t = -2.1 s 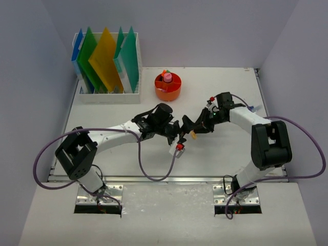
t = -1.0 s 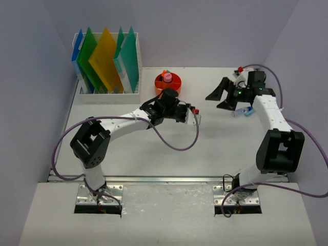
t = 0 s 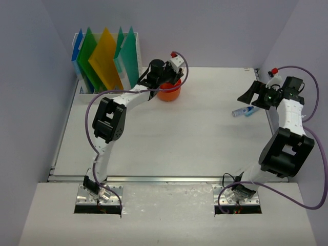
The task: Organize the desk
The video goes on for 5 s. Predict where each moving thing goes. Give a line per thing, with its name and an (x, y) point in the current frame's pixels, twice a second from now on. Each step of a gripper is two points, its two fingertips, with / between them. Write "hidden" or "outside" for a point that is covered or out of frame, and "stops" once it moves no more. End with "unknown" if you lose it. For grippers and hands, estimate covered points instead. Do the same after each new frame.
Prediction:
light blue highlighter: (253, 110) (253, 110) (253, 110) (253, 110) (253, 110) (251, 116) (247, 127) (215, 116) (204, 117) (200, 120) (201, 121)
robot's left gripper: (181, 71)/(182, 73) (175, 79)/(181, 86) (172, 69)/(182, 80) (171, 72)/(181, 83) (171, 72)/(181, 84) (171, 72)/(181, 84) (169, 72)/(180, 84) (170, 93)/(175, 112) (192, 116)/(188, 134) (204, 117)/(199, 128) (206, 124)/(204, 127)
robot's right gripper: (238, 99)/(250, 103) (244, 103)/(254, 106) (254, 106)/(261, 109) (255, 107)/(262, 110) (258, 104)/(265, 107) (256, 105)/(261, 107) (250, 119)/(251, 119) (220, 105)/(220, 105) (198, 107)/(198, 107) (195, 112)/(195, 112) (193, 116)/(193, 116)

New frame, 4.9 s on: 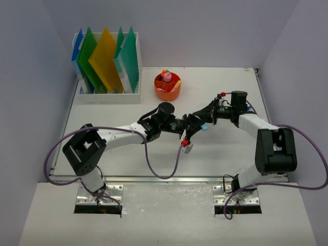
light blue highlighter: (201, 122) (203, 116) (188, 89) (178, 76) (174, 81) (169, 86) (169, 88) (167, 89) stops
clear spray bottle with blue cap: (240, 112) (240, 112) (240, 112) (240, 112) (240, 112) (240, 112) (240, 112) (240, 112) (240, 112) (234, 111) (225, 115)
robot's left gripper: (206, 124)/(204, 127) (207, 113)/(206, 115) (186, 63)/(187, 65) (182, 76)/(183, 77) (179, 79)/(179, 80) (171, 86)/(172, 87) (168, 84)/(170, 88) (164, 71)/(169, 83) (157, 65)/(164, 79) (154, 70)/(161, 85) (158, 76)/(165, 90)
robot's right gripper: (193, 116)/(193, 116) (197, 101)/(199, 115) (219, 90)/(222, 102) (219, 93)/(223, 106) (219, 95)/(223, 106) (219, 97)/(223, 109) (219, 100)/(225, 111) (227, 104)/(238, 114) (242, 99)/(256, 108) (230, 107)/(241, 111) (223, 116)/(225, 117)

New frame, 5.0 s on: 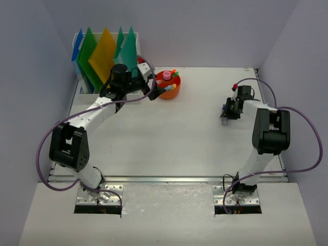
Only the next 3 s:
clear spray bottle with blue cap: (224, 115) (208, 99) (197, 98) (197, 97) (192, 74) hidden hidden
robot's left gripper: (158, 76)/(165, 90) (176, 86)/(182, 93) (192, 87)/(197, 92) (196, 89)/(197, 90) (192, 72)/(194, 73) (179, 70)/(181, 72) (172, 71)/(181, 78)
robot's right gripper: (222, 116)/(225, 117) (207, 104)/(210, 101) (196, 103)/(198, 100) (195, 101)/(198, 99) (198, 103)/(210, 97) (213, 102)/(225, 104) (213, 102)/(224, 105)

